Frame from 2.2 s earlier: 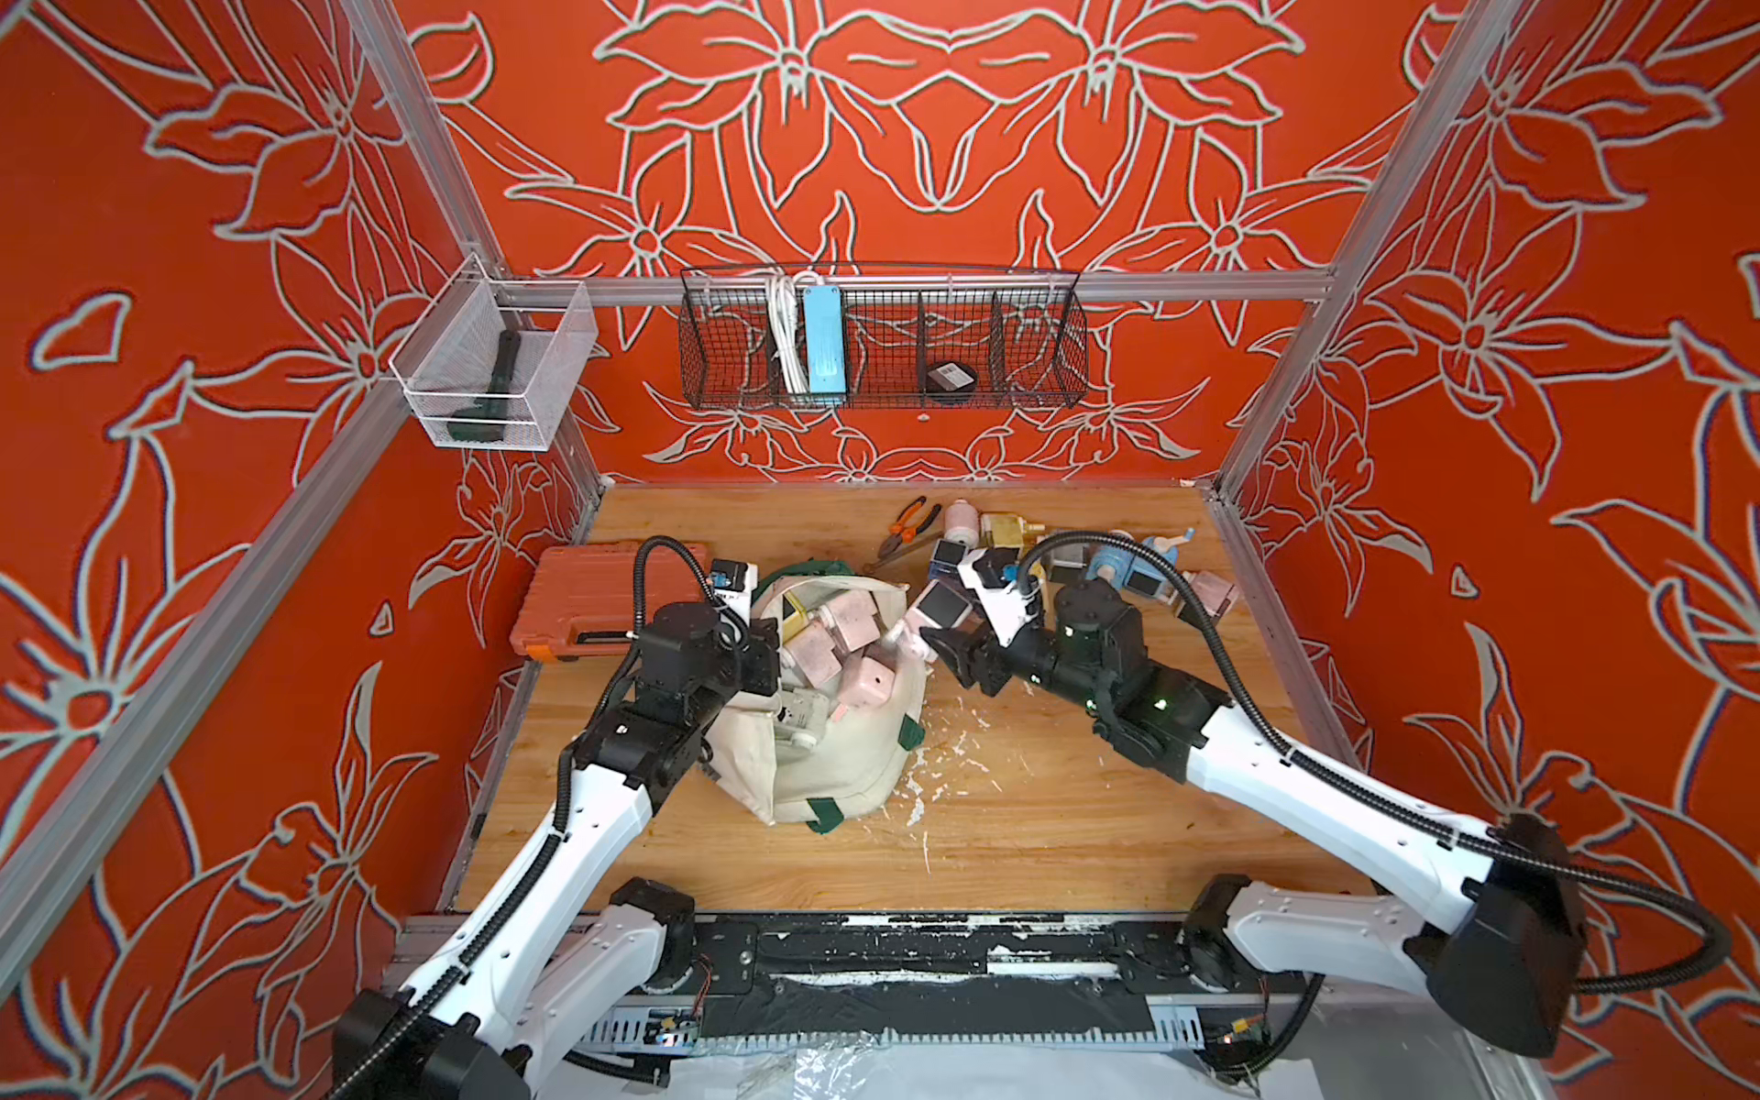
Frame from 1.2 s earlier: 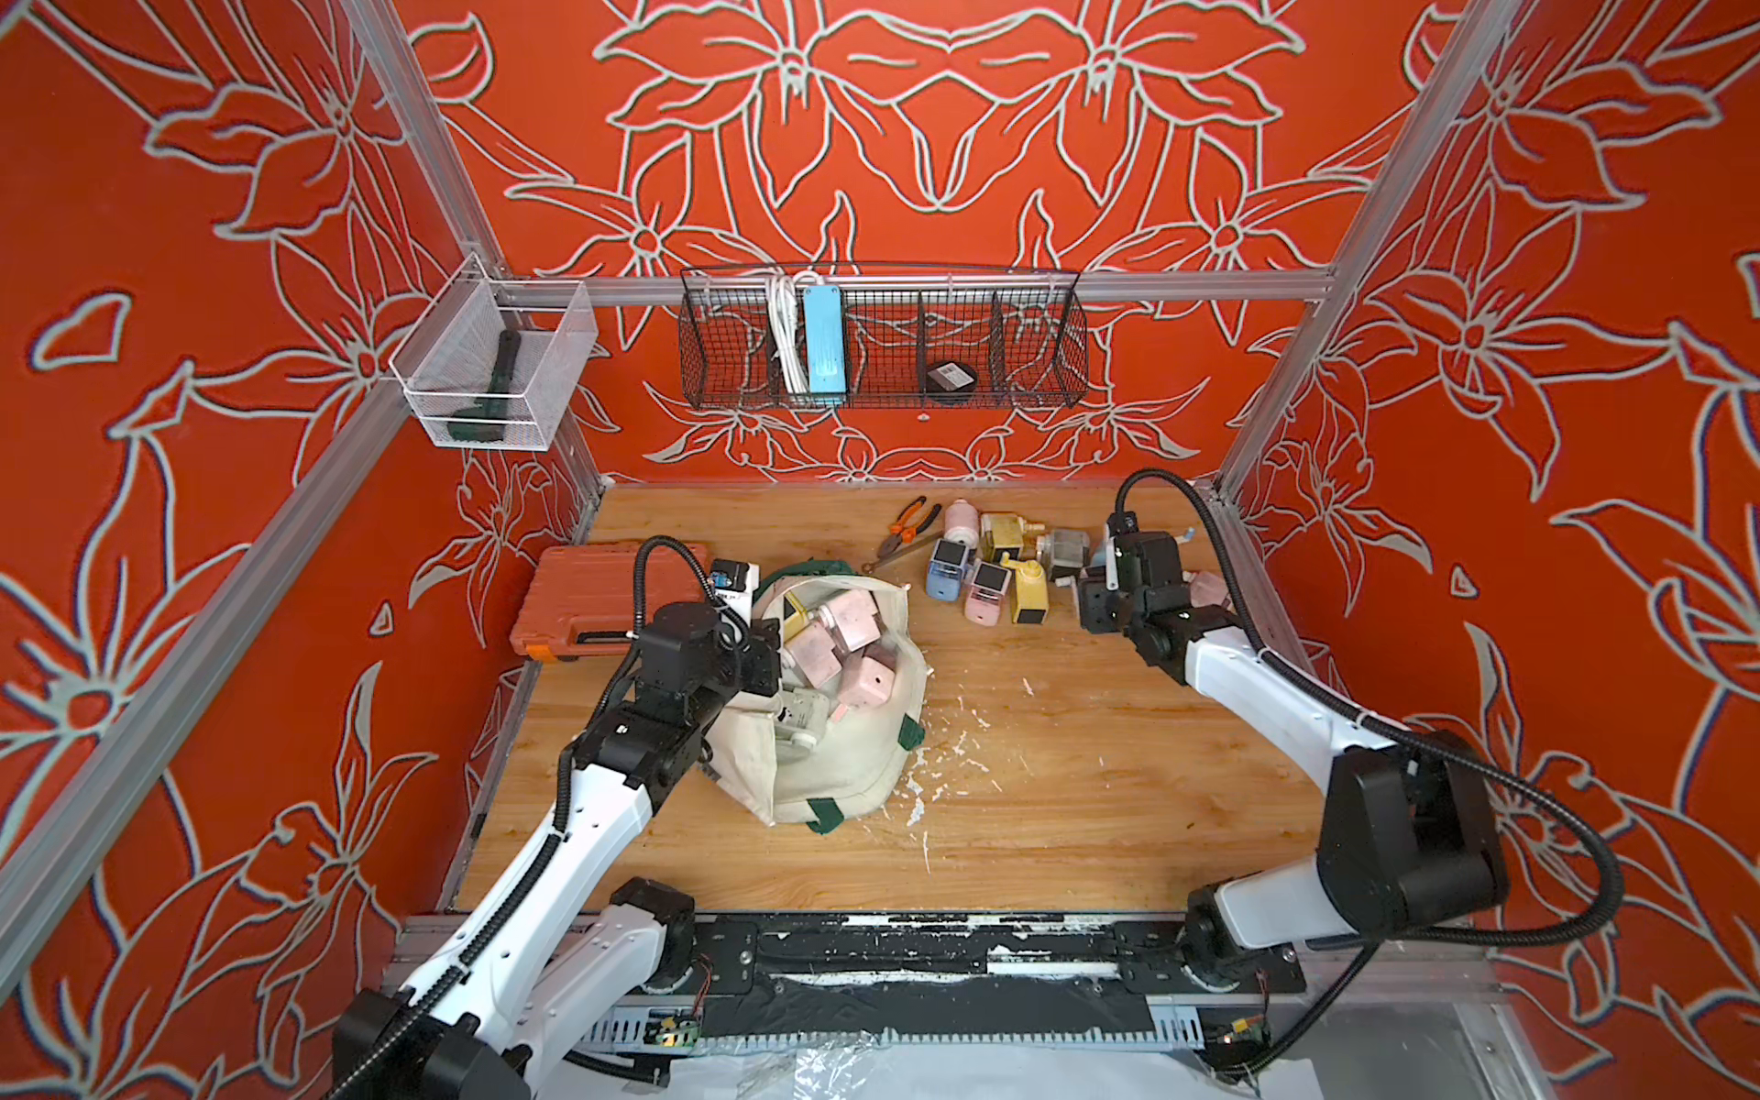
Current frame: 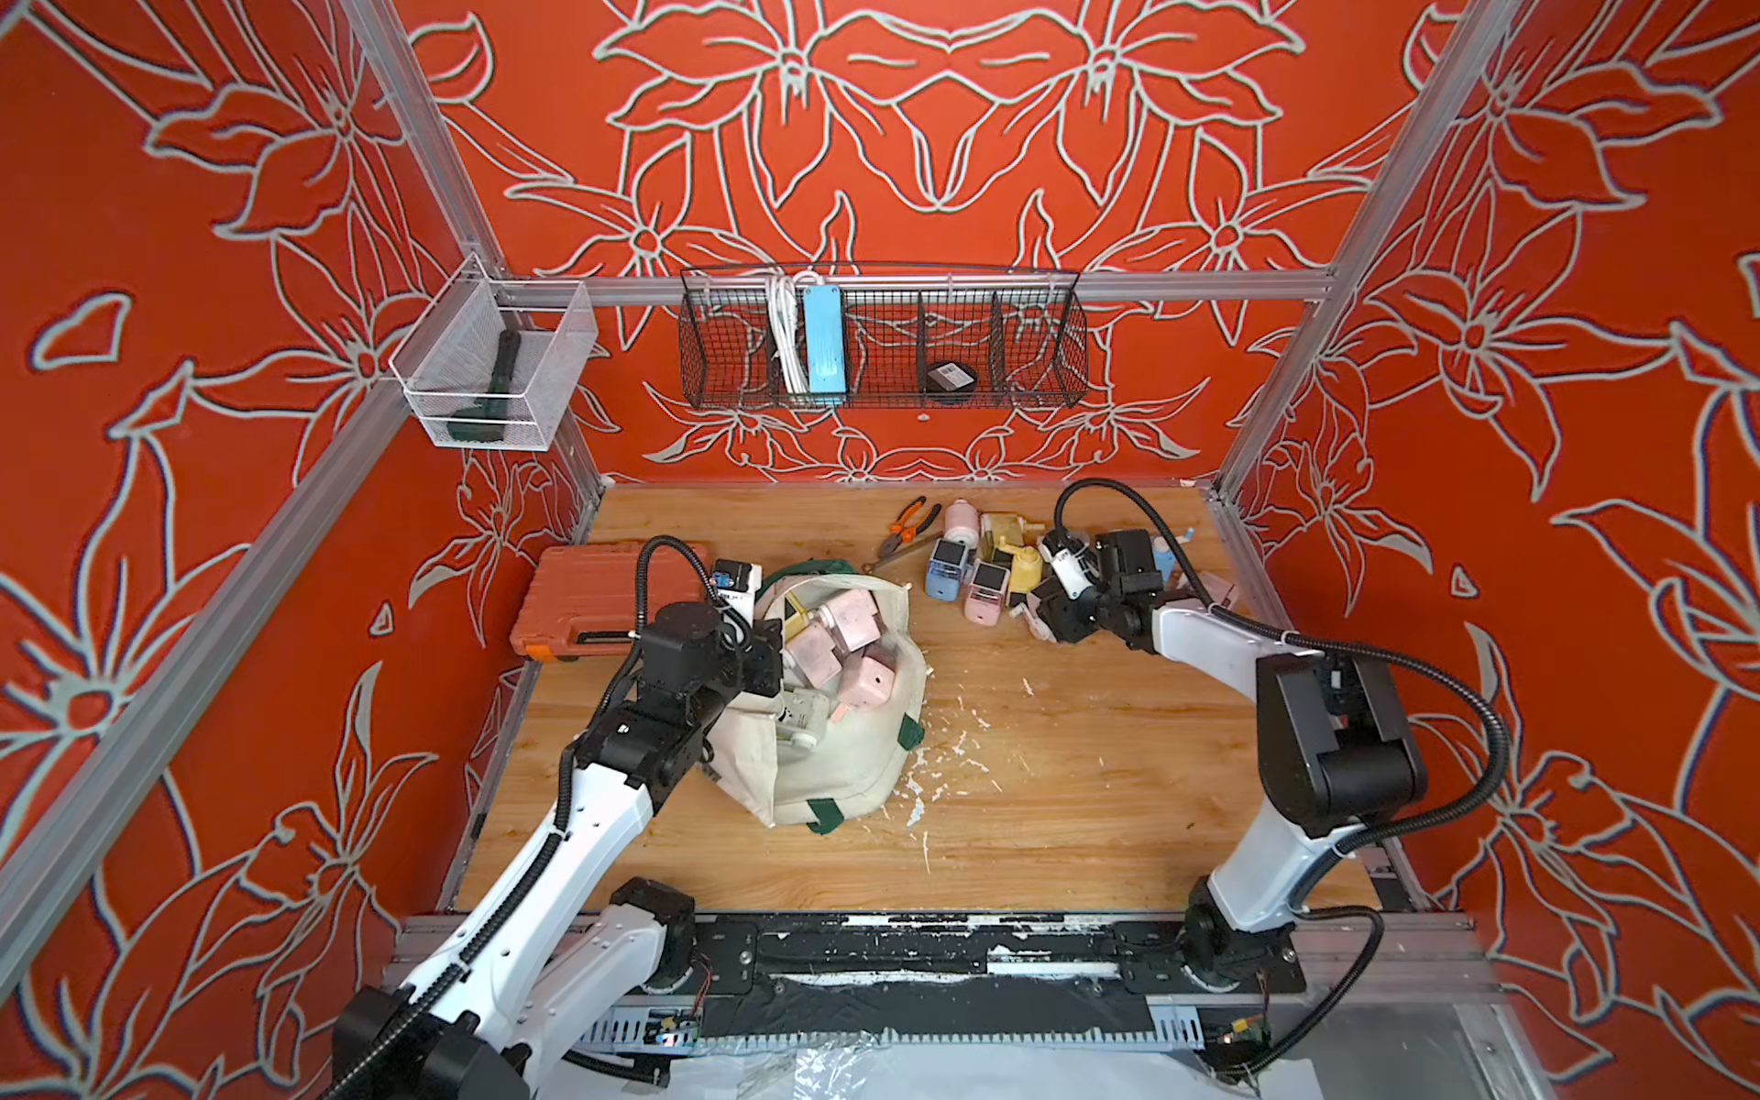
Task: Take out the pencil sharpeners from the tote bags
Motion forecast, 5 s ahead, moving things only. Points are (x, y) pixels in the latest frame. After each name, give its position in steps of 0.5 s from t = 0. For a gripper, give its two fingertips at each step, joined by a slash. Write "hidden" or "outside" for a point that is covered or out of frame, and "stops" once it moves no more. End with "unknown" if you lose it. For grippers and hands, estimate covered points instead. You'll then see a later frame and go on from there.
robot's right gripper: (1039, 611)/(1073, 592) (1037, 610)/(1074, 589) (1042, 594)/(1083, 576) (1069, 543)/(1115, 542) (1061, 570)/(1099, 584) (895, 671)/(929, 662) (827, 708)/(873, 709) (847, 688)/(898, 696) (855, 674)/(912, 695) (853, 663)/(903, 688) (851, 652)/(891, 666)

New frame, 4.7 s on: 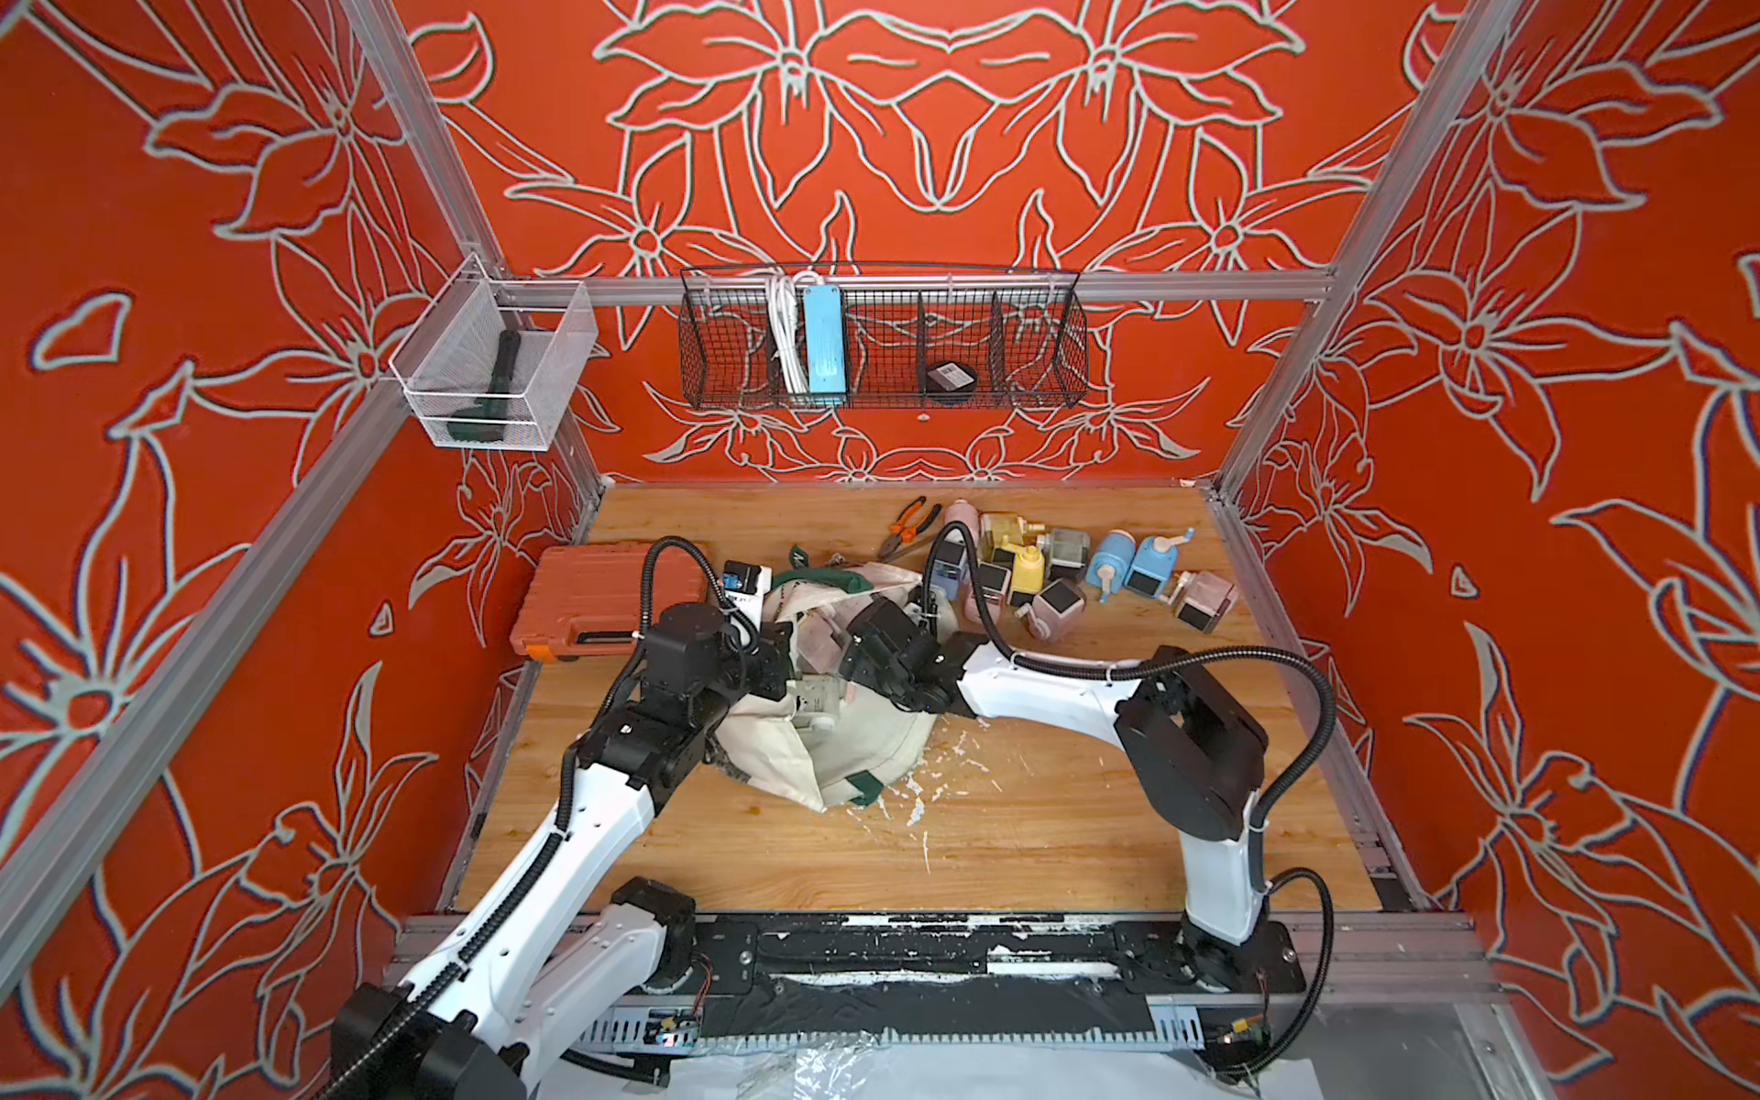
pink pencil sharpener: hidden hidden hidden hidden hidden hidden (901, 643) (963, 616) (1051, 633) (1120, 645) (1111, 638)
robot's right gripper: (850, 654)/(897, 676) (847, 649)/(883, 660) (827, 642)/(866, 655) (824, 637)/(861, 651) (830, 635)/(858, 647) (848, 650)/(877, 657) (879, 665)/(911, 658) (952, 640)/(989, 629) (1094, 607)/(1139, 612) (1111, 627)/(1152, 636) (1094, 626)/(1132, 634)

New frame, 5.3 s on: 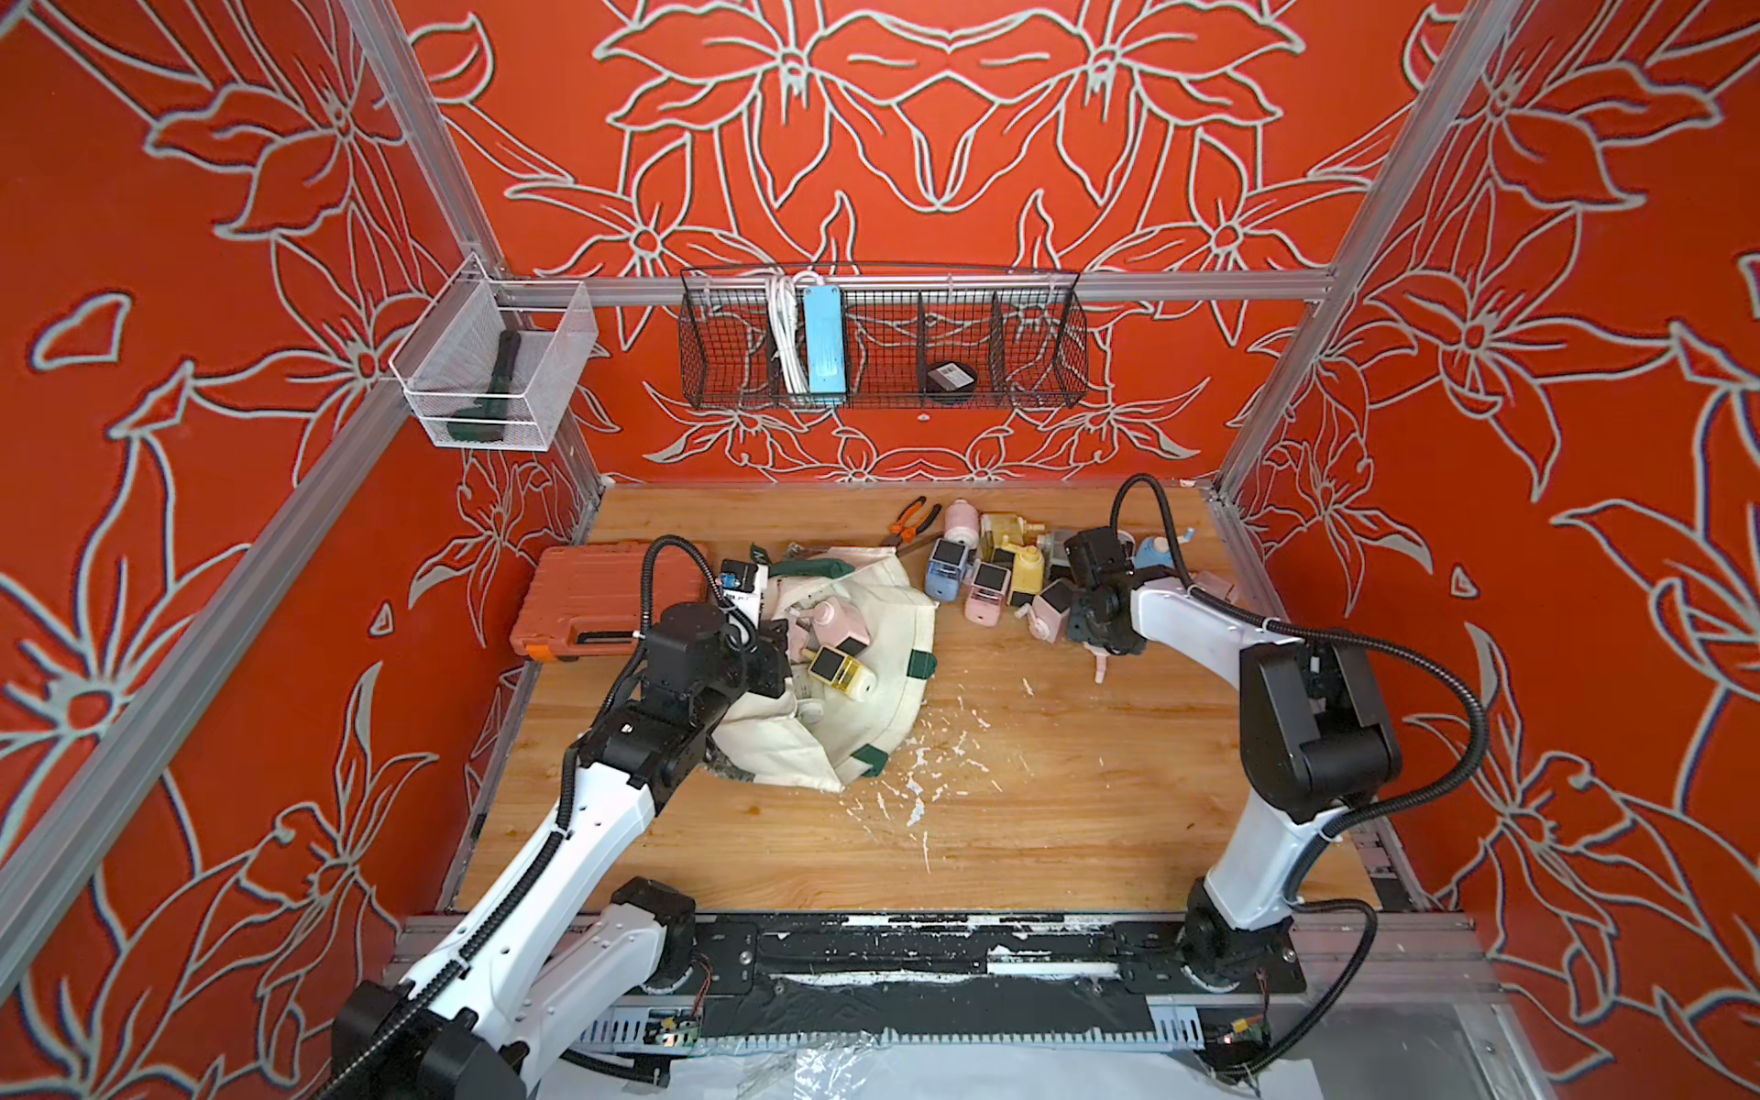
robot's right gripper: (1089, 627)/(1126, 634) (1082, 623)/(1131, 633) (1084, 570)/(1132, 584) (914, 632)/(948, 622) (856, 706)/(891, 665) (824, 701)/(856, 654) (826, 688)/(848, 656) (835, 688)/(855, 662) (893, 662)/(917, 636) (1077, 565)/(1113, 566) (1146, 588)/(1182, 600)

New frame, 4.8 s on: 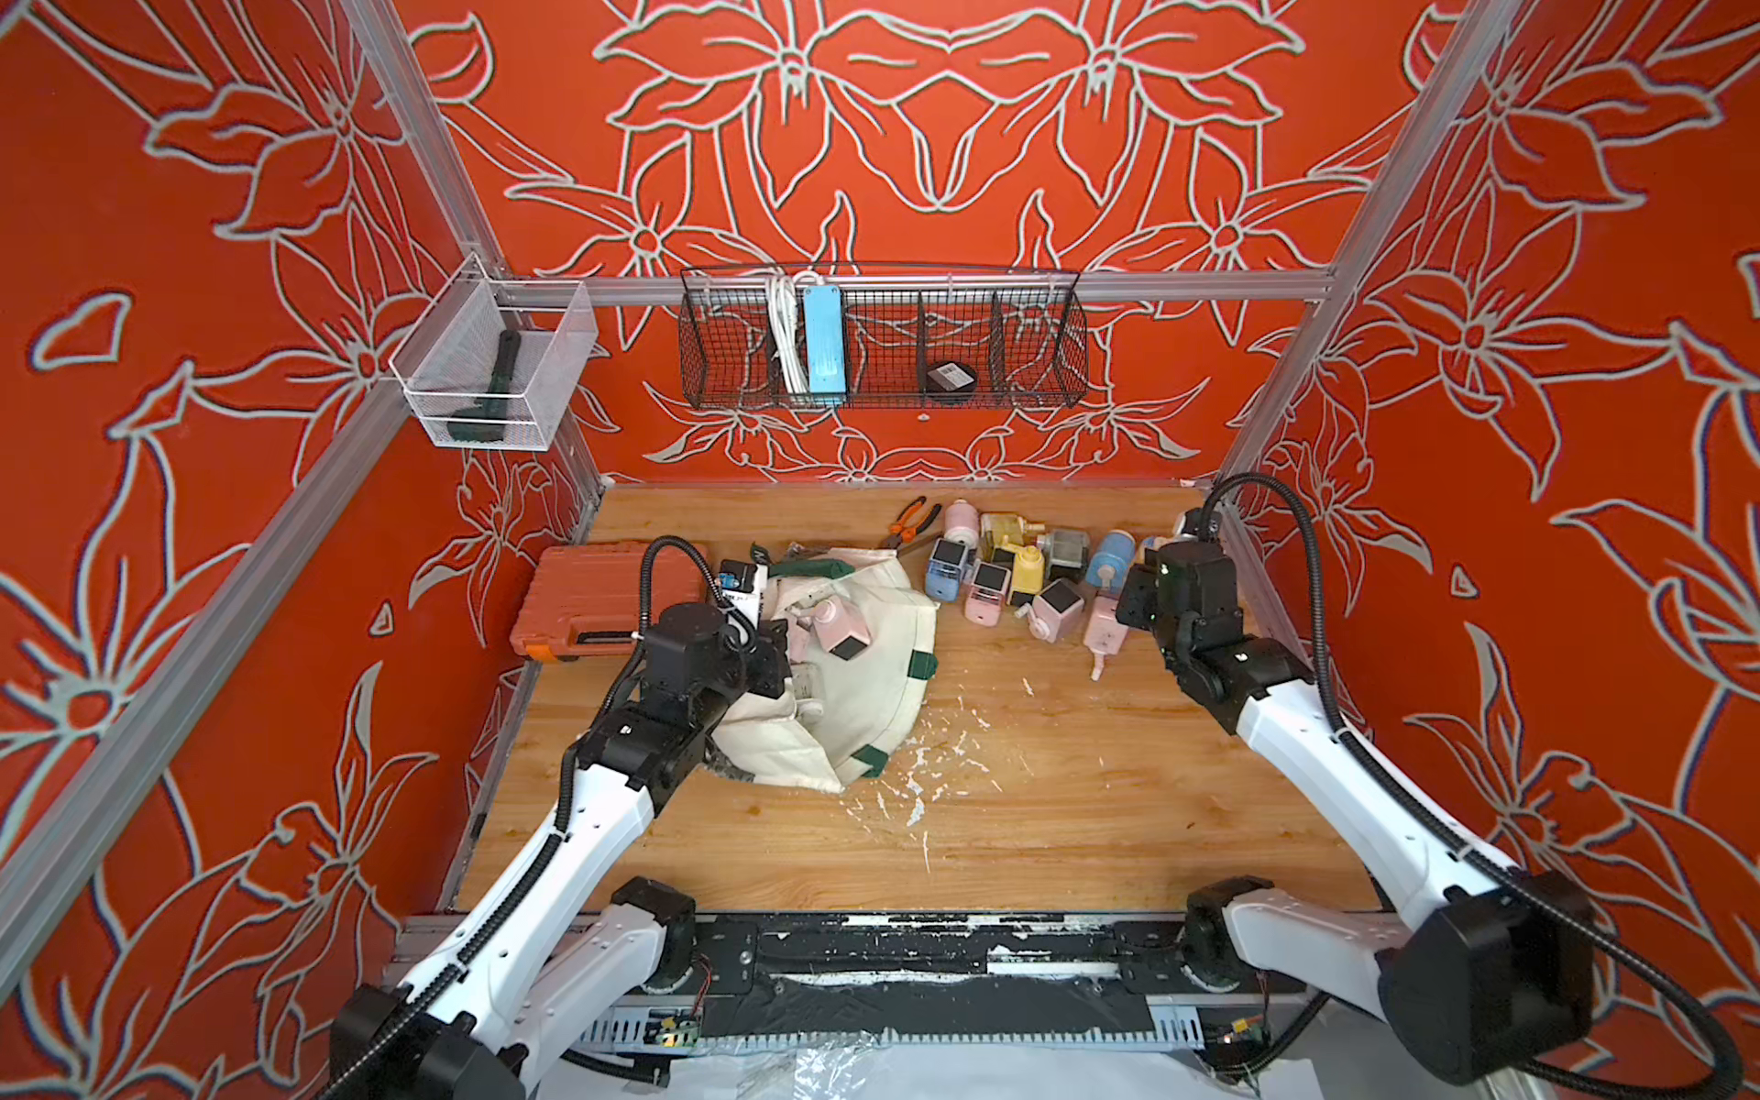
cream tote bag: (822, 674) (822, 674) (822, 674) (822, 674) (822, 674) (822, 674) (822, 674) (818, 687) (812, 717) stops
pink pencil sharpener: (841, 627) (841, 627) (841, 627) (841, 627) (841, 627) (841, 627) (841, 627) (844, 647) (833, 669) (831, 674) hidden
robot's left gripper: (786, 625)/(786, 625) (787, 625)/(787, 625) (787, 626)/(787, 626) (787, 626)/(787, 626) (787, 626)/(787, 626) (788, 626)/(788, 626) (789, 627)/(789, 627) (782, 634)/(782, 634) (779, 661)/(779, 661) stops
robot's right gripper: (1134, 572)/(1172, 582) (1156, 607)/(1191, 621) (1148, 627)/(1181, 640) (1139, 614)/(1173, 627) (1133, 610)/(1177, 626) (1135, 565)/(1177, 583) (941, 632)/(962, 627) (813, 770)/(829, 756) (776, 798)/(798, 768) (792, 751)/(827, 722) (752, 802)/(786, 758)

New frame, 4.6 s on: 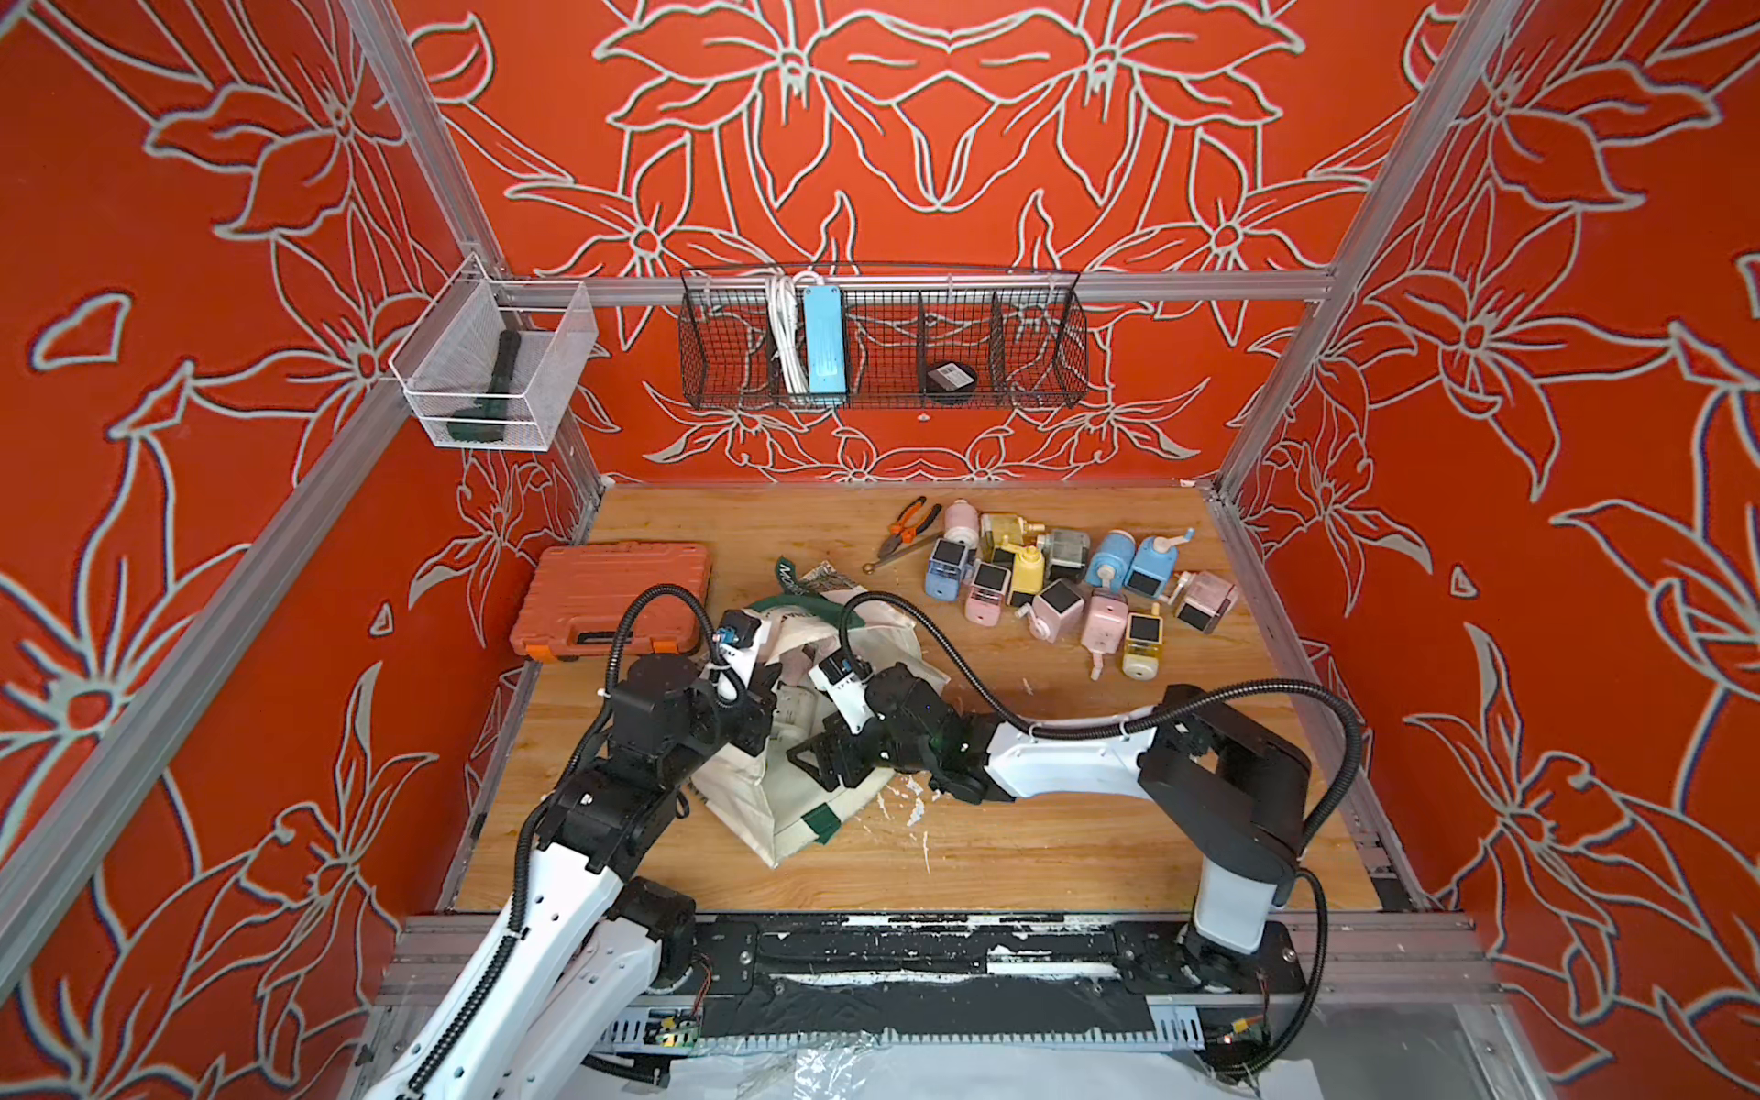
pink pencil sharpener: (831, 674) hidden hidden hidden hidden (853, 661) (855, 663) hidden hidden (864, 656) (850, 662)
off-white pencil sharpener: hidden hidden hidden hidden hidden (809, 714) (811, 721) (811, 724) (811, 726) (877, 711) (943, 660)
robot's right gripper: (787, 758)/(821, 729) (747, 808)/(781, 761) (717, 775)/(750, 735) (776, 730)/(800, 711) (757, 740)/(784, 710) (801, 711)/(833, 683) (816, 728)/(856, 703) (786, 731)/(839, 705) (793, 737)/(842, 709) (840, 746)/(880, 697) (939, 643)/(991, 620)

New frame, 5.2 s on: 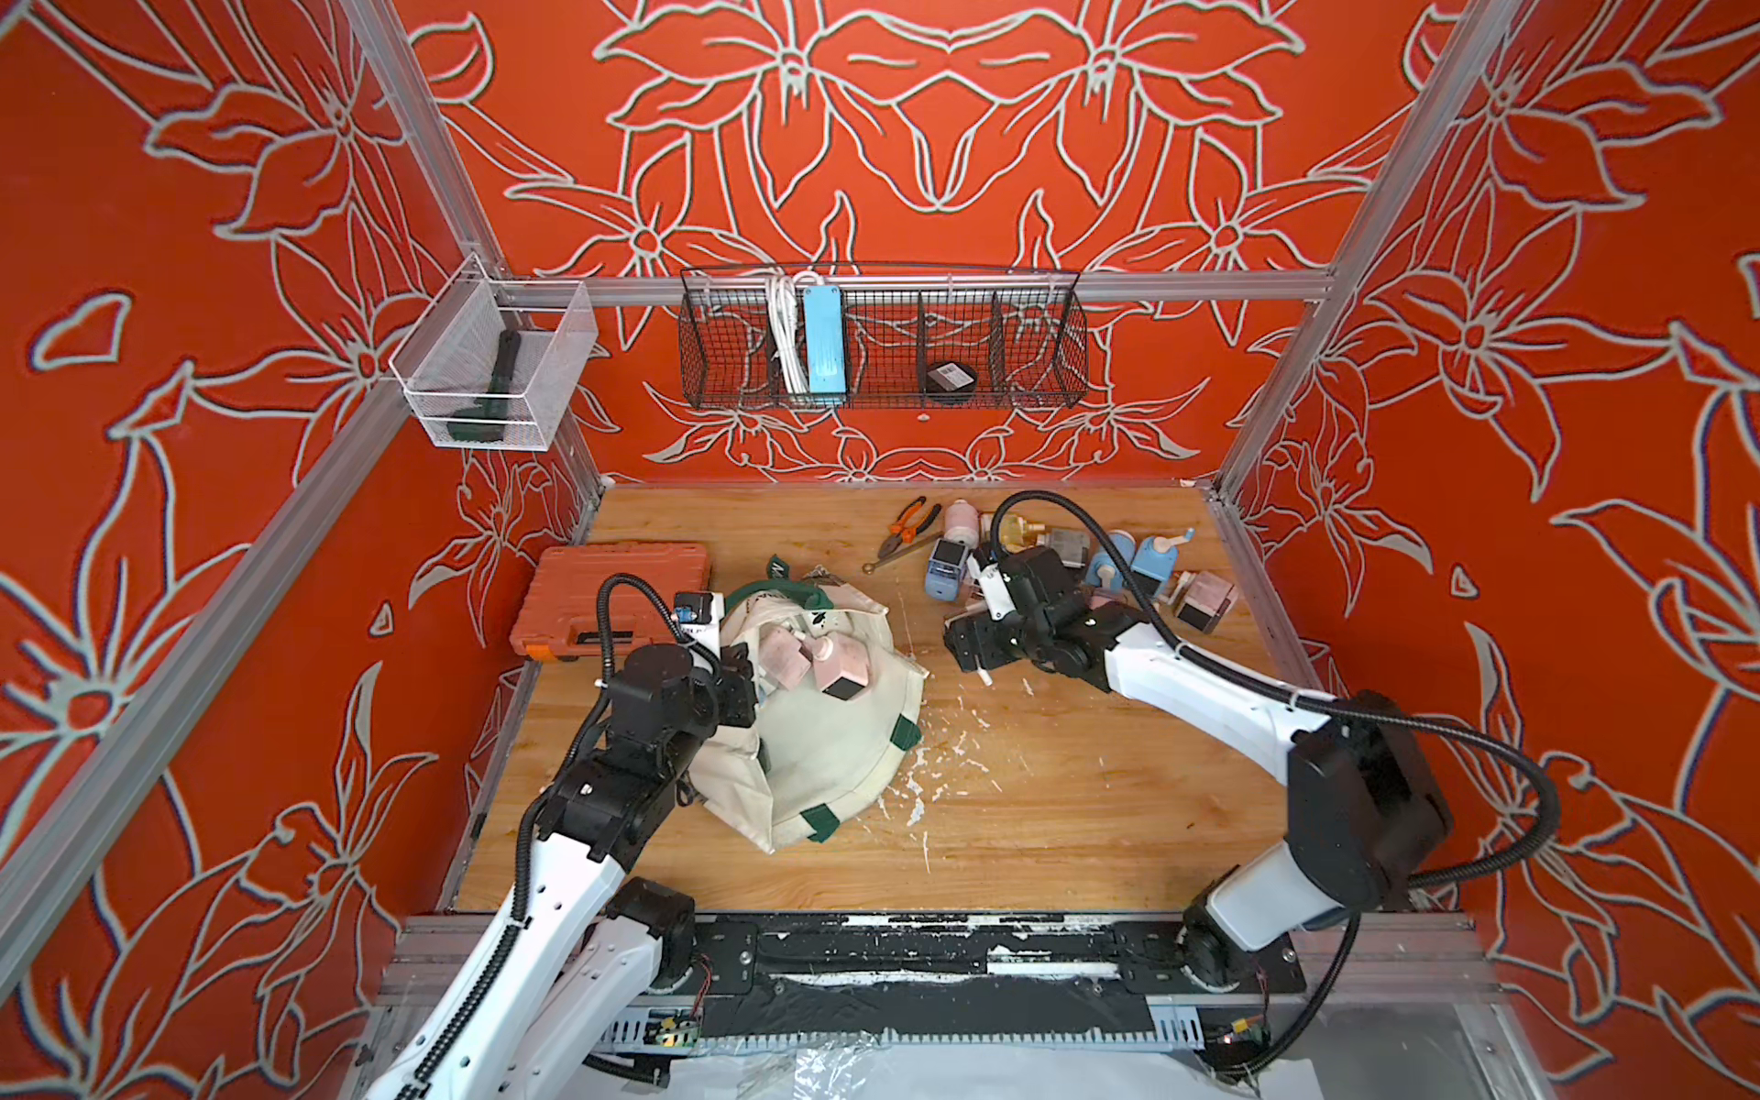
pink pencil sharpener: (839, 665) (835, 667) (833, 668) (833, 668) (833, 668) (833, 668) (833, 668) hidden hidden hidden (847, 709)
off-white pencil sharpener: (965, 638) (938, 636) (920, 635) stops
robot's right gripper: (945, 640)/(997, 623) (912, 652)/(955, 626) (891, 645)/(926, 613) (888, 642)/(924, 608) (894, 629)/(935, 594) (906, 657)/(944, 625) (829, 759)/(864, 707) (809, 710)/(854, 659) (817, 688)/(852, 652) (828, 692)/(854, 663) (834, 729)/(862, 697)

